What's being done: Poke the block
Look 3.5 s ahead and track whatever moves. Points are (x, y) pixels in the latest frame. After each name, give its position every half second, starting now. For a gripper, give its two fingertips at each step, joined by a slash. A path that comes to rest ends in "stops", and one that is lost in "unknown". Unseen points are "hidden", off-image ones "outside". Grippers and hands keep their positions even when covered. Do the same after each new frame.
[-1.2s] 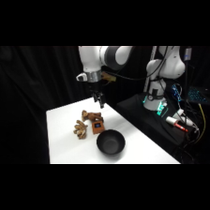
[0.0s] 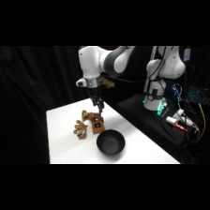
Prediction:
black robot gripper: (101, 113)/(95, 106) (99, 117)/(97, 113) (98, 119)/(97, 118) (98, 123)/(97, 122) (98, 125)/(97, 124) (98, 126)/(97, 125) (97, 124)/(97, 123) (99, 116)/(98, 115)

